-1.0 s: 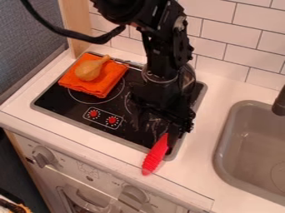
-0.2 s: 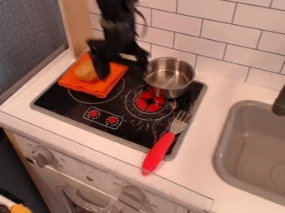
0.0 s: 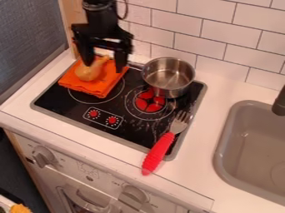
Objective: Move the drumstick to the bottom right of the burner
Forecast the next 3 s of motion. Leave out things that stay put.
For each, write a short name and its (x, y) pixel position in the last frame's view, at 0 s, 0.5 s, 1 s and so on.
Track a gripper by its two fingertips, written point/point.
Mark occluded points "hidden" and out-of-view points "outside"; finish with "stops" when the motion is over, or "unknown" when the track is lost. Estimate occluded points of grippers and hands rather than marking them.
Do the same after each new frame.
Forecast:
tan toy chicken drumstick: (90, 69) (91, 69) (92, 67) (93, 60) (100, 68) (116, 97) (133, 127)
black robot gripper: (89, 65)/(119, 72) (76, 67)/(105, 72) (75, 71)/(102, 75) (77, 65)/(104, 70) (84, 73)/(111, 80) (98, 103)/(129, 112) (112, 132)/(147, 144)

